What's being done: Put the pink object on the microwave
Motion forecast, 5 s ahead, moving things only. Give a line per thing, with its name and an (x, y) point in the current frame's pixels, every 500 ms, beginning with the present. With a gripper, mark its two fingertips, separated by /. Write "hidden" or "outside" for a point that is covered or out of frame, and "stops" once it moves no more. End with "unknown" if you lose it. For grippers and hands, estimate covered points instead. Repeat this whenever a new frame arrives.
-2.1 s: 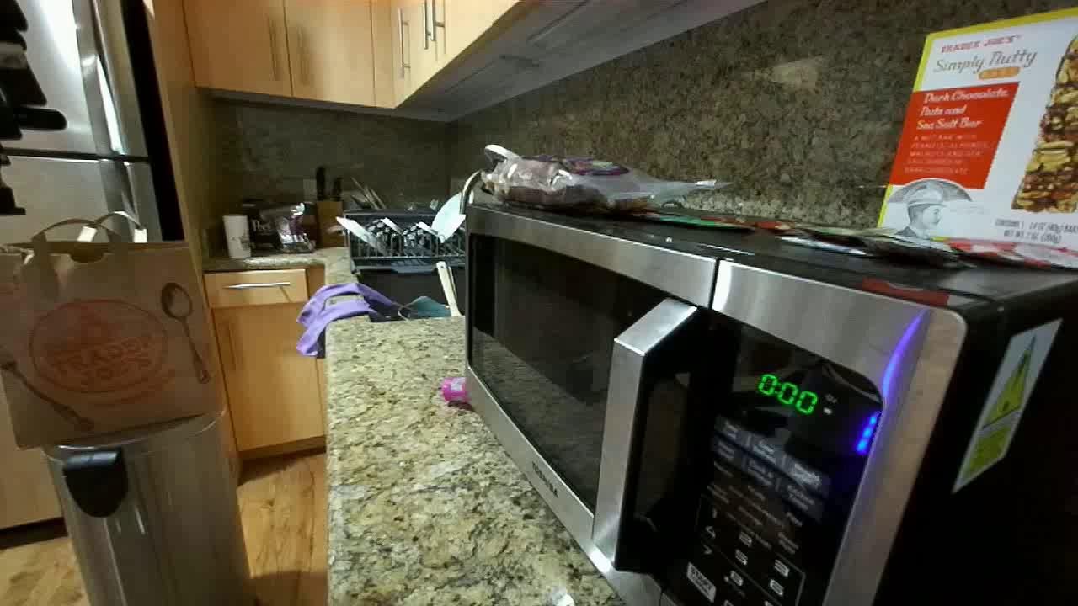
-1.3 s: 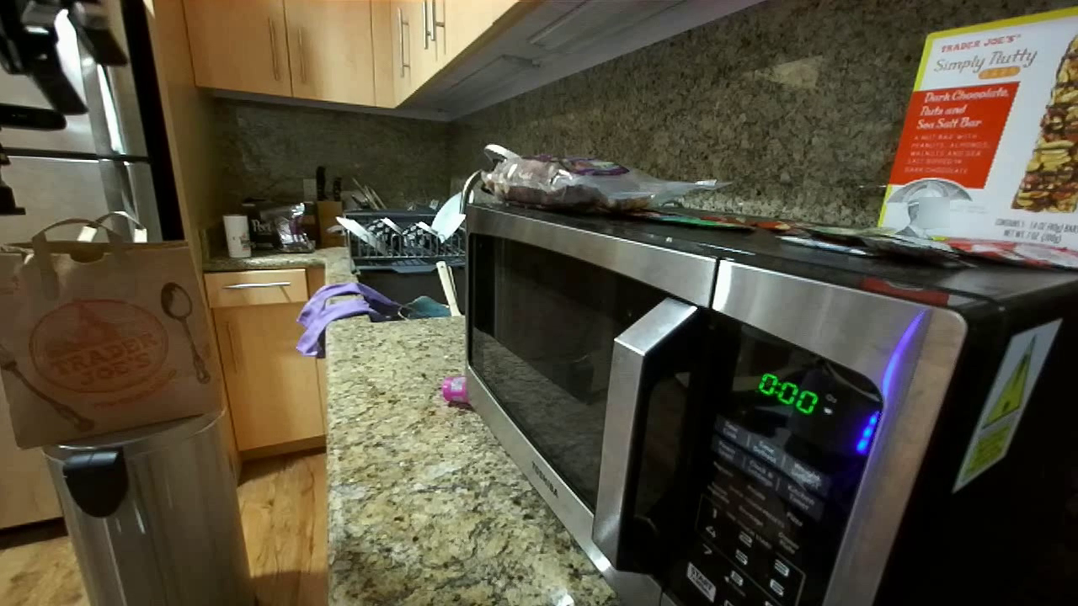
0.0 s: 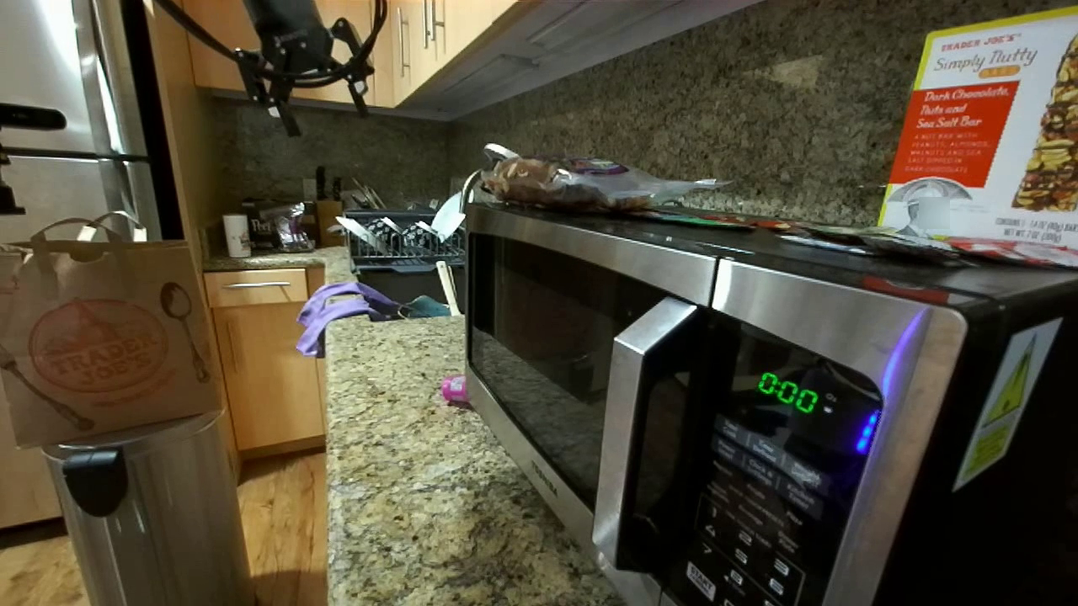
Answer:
gripper: (363, 118)/(300, 137) (386, 166)/(327, 181) (422, 244)/(366, 252) (414, 276)/(357, 281) (414, 284)/(358, 288) (414, 284)/(358, 288) (402, 283)/(356, 277) (415, 279)/(376, 274) (427, 288)/(392, 291) (428, 314)/(406, 328) (422, 323)/(404, 341)

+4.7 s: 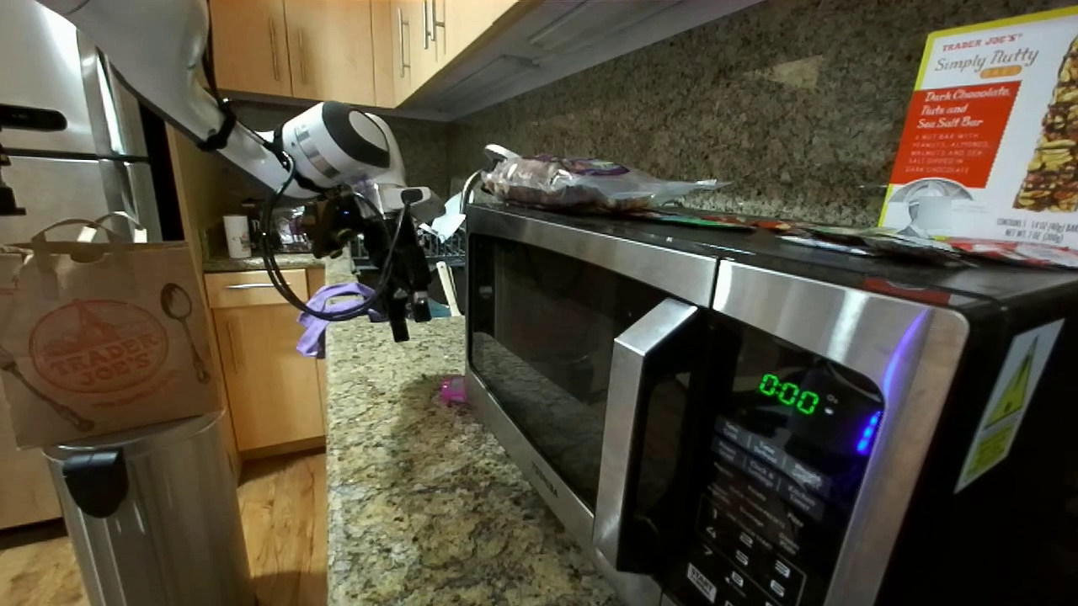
pink reusable coffee pod with lid: (463, 389) (463, 389) (463, 389) (463, 389) (463, 389) (463, 389) (463, 389) (461, 387) (455, 368) (439, 310) (427, 283)
gripper: (423, 321)/(404, 340) (432, 322)/(411, 342) (463, 330)/(431, 347) (475, 343)/(440, 359) (480, 356)/(445, 370) (492, 368)/(458, 380) (489, 377)/(467, 384) (482, 378)/(478, 380) (477, 372)/(476, 373) (448, 299)/(448, 300) (431, 277)/(431, 278)

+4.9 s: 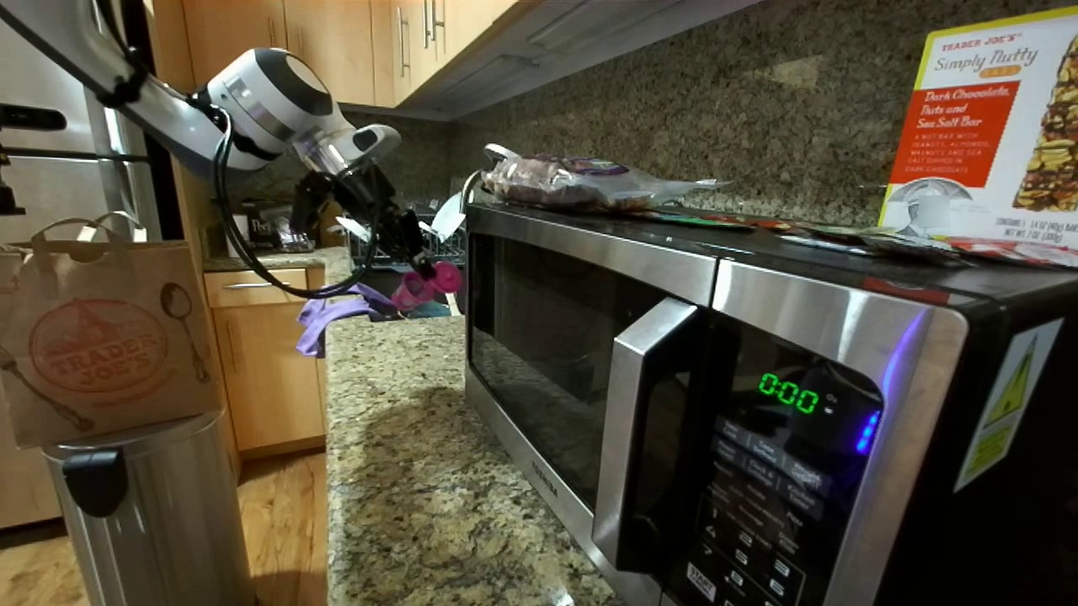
pink reusable coffee pod with lid: (426, 286) (434, 263) (438, 215) (415, 165) (346, 79) (284, 4) (288, 3) hidden hidden (605, 29) (618, 42)
gripper: (431, 277)/(430, 278) (440, 256)/(440, 257) (445, 192)/(446, 193) (442, 190)/(443, 191) (338, 24)/(341, 27) outside outside outside outside outside (639, 17)/(639, 21)

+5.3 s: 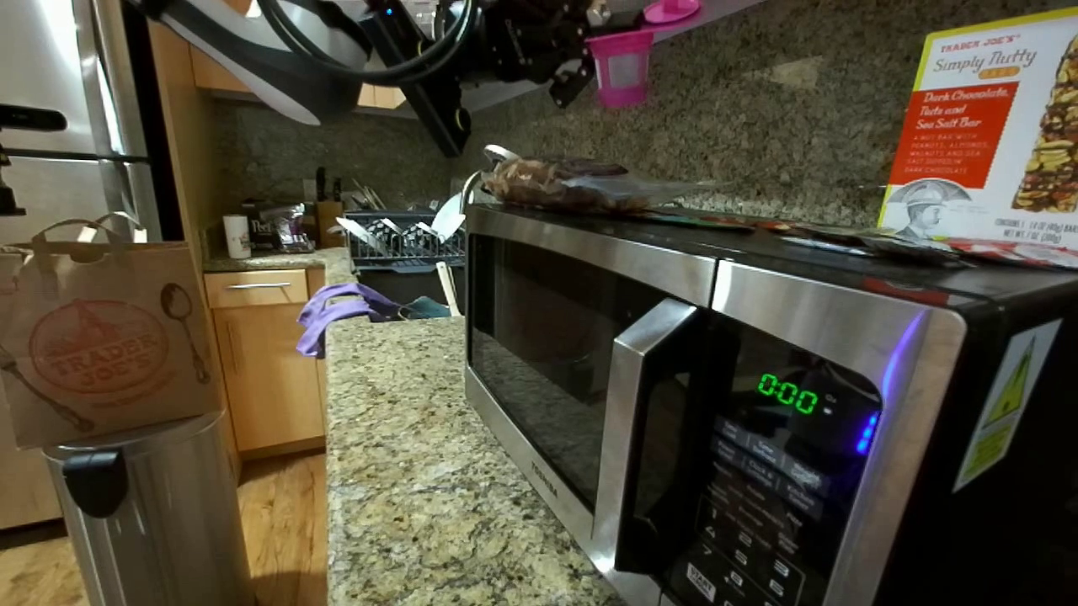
pink reusable coffee pod with lid: (632, 56) (709, 121) (739, 153) (747, 169) (757, 181) stops
gripper: (642, 23)/(643, 28) (718, 92)/(718, 96) (741, 133)/(740, 137) (736, 144)/(735, 148) (763, 158)/(761, 165) (774, 112)/(753, 167) outside/(718, 108) outside/(647, 2) outside/(471, 22) outside outside

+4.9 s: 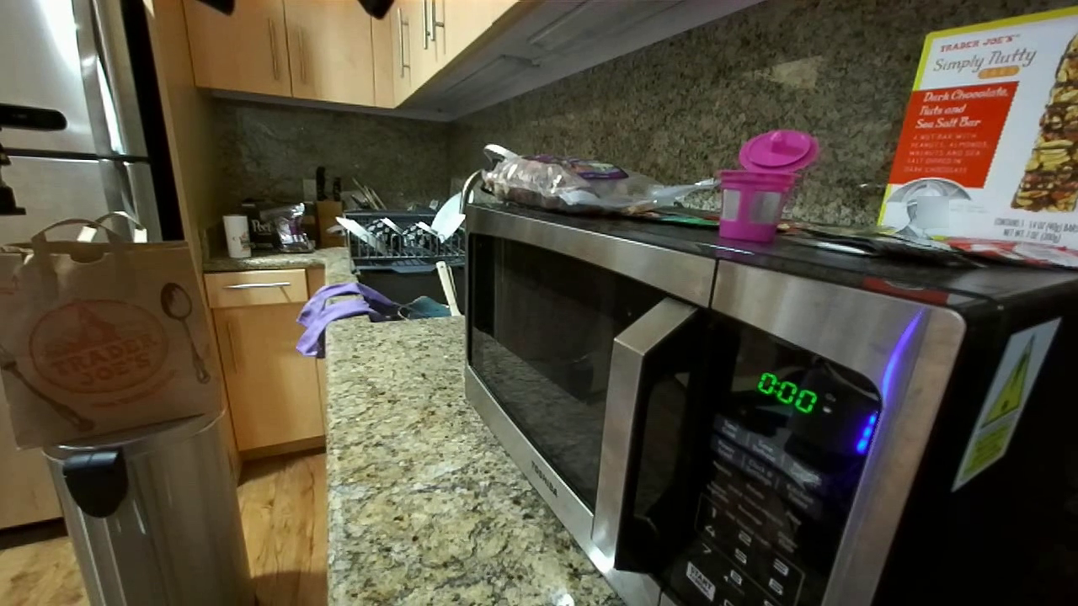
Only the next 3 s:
gripper: outside (322, 28)/(438, 79) (369, 210)/(423, 215) (366, 236)/(424, 231) (320, 254)/(360, 253) (216, 264)/(244, 256) (89, 263)/(99, 240)

